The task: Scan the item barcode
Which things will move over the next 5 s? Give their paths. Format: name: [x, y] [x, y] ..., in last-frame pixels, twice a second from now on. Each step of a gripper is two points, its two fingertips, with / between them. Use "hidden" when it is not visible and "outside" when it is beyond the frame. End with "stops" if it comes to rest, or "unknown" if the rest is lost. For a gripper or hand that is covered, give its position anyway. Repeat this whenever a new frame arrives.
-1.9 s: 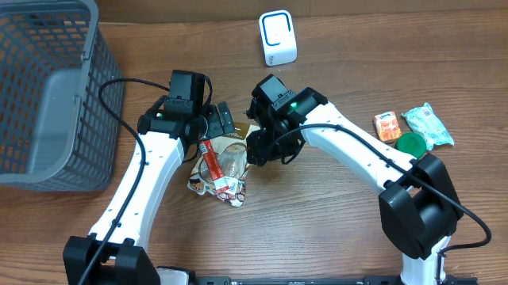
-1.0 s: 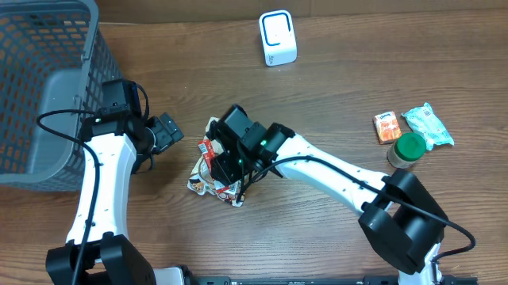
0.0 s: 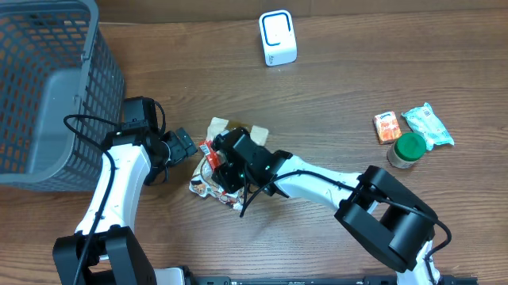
red stick packet: [216, 166] [218, 169] [224, 168] [234, 161] [229, 165] [228, 161] [232, 154] [236, 148] stops
robot's left gripper: [159, 170]/[189, 148] [159, 169]/[189, 148] [172, 168]/[200, 146] [204, 158]/[219, 142] [210, 154]/[218, 144] [214, 145]/[214, 145] [227, 130]/[227, 130] [230, 129]/[230, 129] stops
robot's right gripper: [215, 180]/[225, 173] [216, 184]/[220, 181] [226, 180]/[226, 180] [237, 169]/[237, 169] [226, 173]/[226, 173] [221, 178]/[230, 173] [237, 167]/[243, 163] [249, 163]/[254, 160] [262, 155]/[267, 150] [251, 165]/[254, 158] [246, 174]/[247, 168]

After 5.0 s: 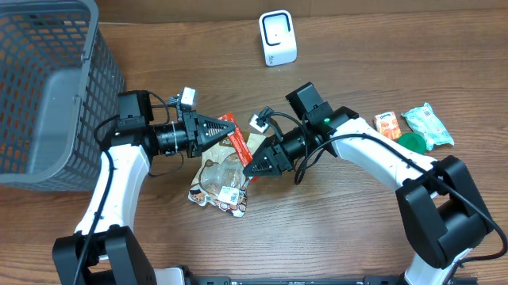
red stick packet: [240, 147] [237, 146] [244, 146] [252, 143] [248, 148] [240, 154] [234, 149] [231, 146] [233, 140] [235, 137] [237, 134]
robot's left gripper: [232, 127]/[232, 127] [231, 127]/[231, 127] [221, 133]/[228, 122] [188, 148]/[212, 128] [216, 136]/[232, 124] [238, 135]/[244, 130] [241, 133]/[243, 132] [242, 132]/[242, 132] [243, 126]/[243, 126] [243, 124]/[243, 124] [243, 122]/[243, 122]
robot's right gripper: [246, 174]/[247, 168] [247, 171]/[247, 171] [252, 169]/[252, 169] [262, 165]/[262, 165] [258, 169]/[258, 169] [245, 181]/[245, 181] [239, 171]/[239, 171] [237, 170]/[238, 168] [237, 171]/[240, 169] [247, 159]/[248, 157] [248, 159]/[248, 159]

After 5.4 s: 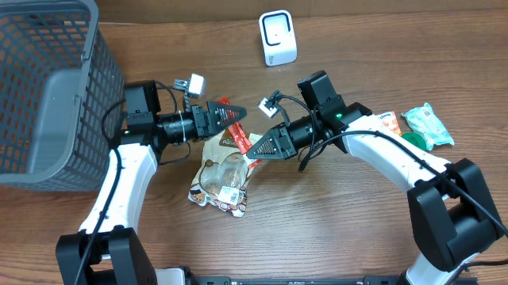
red stick packet: [239, 132] [245, 122] [257, 92] [263, 62] [271, 40] [279, 18] [286, 13] [292, 21] [298, 29] [299, 33] [298, 35]
robot's left gripper: [234, 119]/[243, 112] [186, 104]/[202, 92] [146, 111]/[171, 91] [140, 113]/[166, 92] stops
robot's right gripper: [249, 156]/[249, 156] [259, 144]/[259, 144] [271, 109]/[271, 109] [284, 61]/[284, 61] [303, 9]/[303, 9] [303, 3]/[303, 3] [311, 28]/[311, 28] [318, 36]/[318, 36] [319, 35]/[319, 35] [317, 35]/[317, 35] [313, 35]/[313, 35]

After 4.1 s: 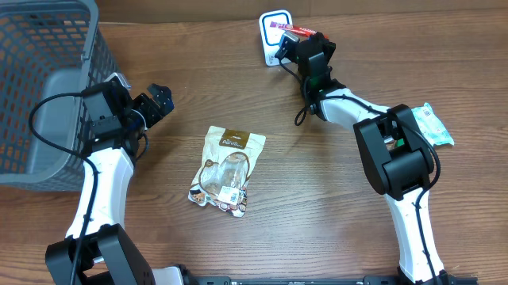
red stick packet: [299, 31] [298, 33] [298, 35] [303, 48] [336, 100] [362, 142] stops
beige snack pouch with clear window: [226, 170] [226, 170] [226, 170] [226, 170] [226, 170] [226, 170] [226, 170] [226, 170] [229, 169] [245, 165] [266, 164]
robot's right gripper: [319, 35]/[319, 35] [315, 34]/[315, 34] [315, 37]/[315, 37] [331, 76]/[331, 76] [358, 150]/[360, 149] [349, 151]/[372, 150] [286, 151]/[304, 151] [240, 169]/[260, 163] [216, 154]/[238, 145] [237, 160]/[261, 151] [264, 174]/[290, 164]

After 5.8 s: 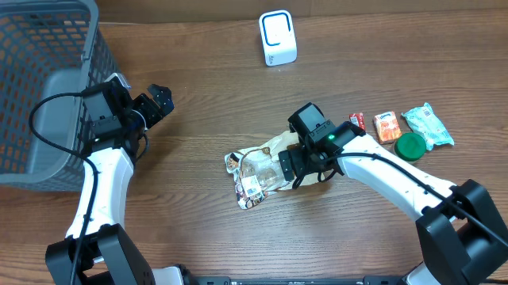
robot's left gripper: [140, 114]/[166, 93] [140, 114]/[166, 93] [151, 129]/[176, 107] [177, 164]/[198, 146] [211, 160]/[243, 155] [221, 166]/[248, 162] [229, 172]/[250, 168] [228, 175]/[250, 171] [226, 180]/[249, 175] [224, 178]/[249, 174] [225, 176]/[250, 171]
robot's right gripper: [285, 169]/[319, 159] [284, 173]/[317, 162] [284, 173]/[318, 163] [283, 173]/[317, 162] [284, 173]/[317, 163] [283, 173]/[317, 162] [283, 173]/[317, 162] [282, 172]/[315, 162] [281, 172]/[316, 164] [273, 172]/[308, 172] [276, 163]/[311, 163]

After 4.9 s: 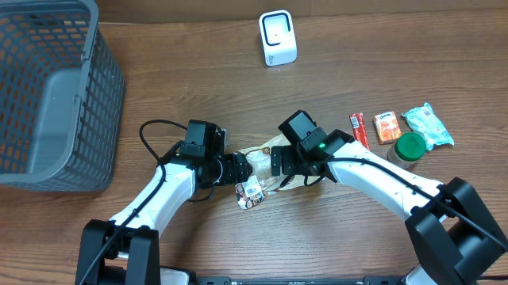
beige snack pouch with clear window: [272, 169] [269, 169] [266, 169] [265, 169] [264, 169] [264, 169] [263, 168] [261, 168] [257, 169] [252, 169] [249, 170]
robot's left gripper: [225, 176]/[250, 171] [225, 176]/[249, 171] [225, 174]/[249, 170] [221, 171]/[245, 166] stops
robot's right gripper: [274, 166]/[310, 165] [274, 168]/[308, 169] [264, 174]/[298, 179] [269, 173]/[303, 169] [270, 171]/[304, 165] [270, 171]/[304, 165] [271, 170]/[305, 164] [272, 169]/[306, 164] [267, 167]/[301, 167] [257, 167]/[280, 168] [260, 173]/[270, 174]

